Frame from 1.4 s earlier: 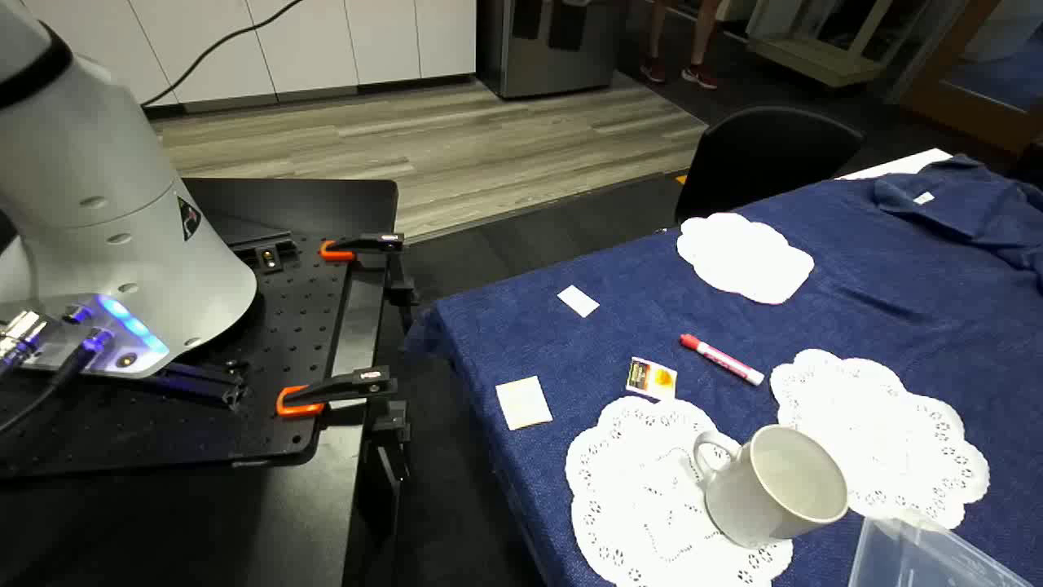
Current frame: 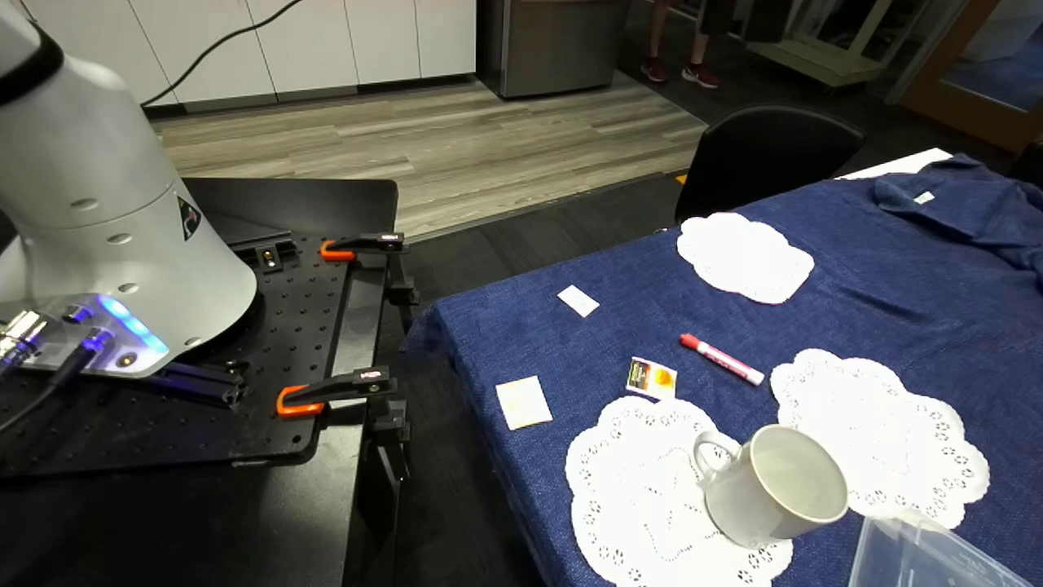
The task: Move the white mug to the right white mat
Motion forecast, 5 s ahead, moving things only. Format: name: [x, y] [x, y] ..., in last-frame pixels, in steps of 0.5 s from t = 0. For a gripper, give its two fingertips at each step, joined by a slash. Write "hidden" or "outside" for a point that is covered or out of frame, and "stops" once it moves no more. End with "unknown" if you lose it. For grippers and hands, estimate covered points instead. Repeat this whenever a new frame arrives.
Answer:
white mug: [774, 486] [774, 486] [774, 486] [774, 486] [774, 486] [774, 486] [774, 486] [774, 486] [777, 485] [782, 485] [794, 479]
gripper: [764, 40]/[716, 32] [837, 177]/[810, 137] [816, 293]/[816, 243] [793, 382]/[801, 326] [795, 383]/[805, 328] [821, 407]/[836, 352] [819, 445]/[836, 392] [803, 468]/[823, 418] [796, 478]/[811, 443] [799, 470]/[801, 464] [800, 462]/[802, 457]

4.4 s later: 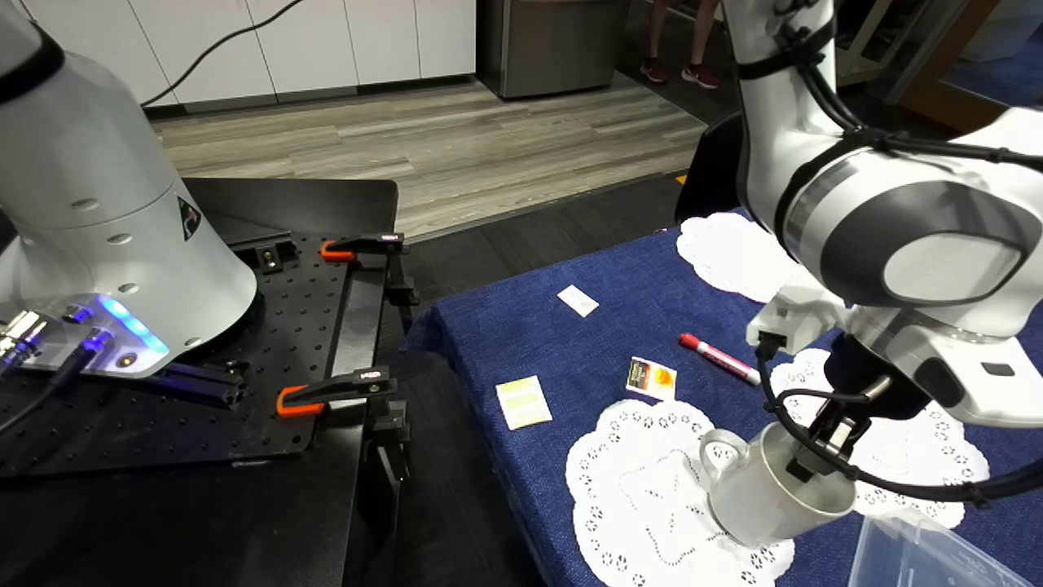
white mug: [781, 484] [789, 485] [816, 452] [855, 418] [890, 385] [885, 394] [880, 403] [872, 410] [864, 417] stops
gripper: [798, 473]/[803, 461] [799, 467]/[801, 461] [825, 433]/[826, 427] [858, 397]/[859, 391] [888, 363]/[887, 357] [887, 364]/[886, 358] [876, 380]/[875, 374] [876, 391]/[873, 376] [900, 393]/[889, 351] [933, 373]/[914, 322] [915, 344]/[889, 291]

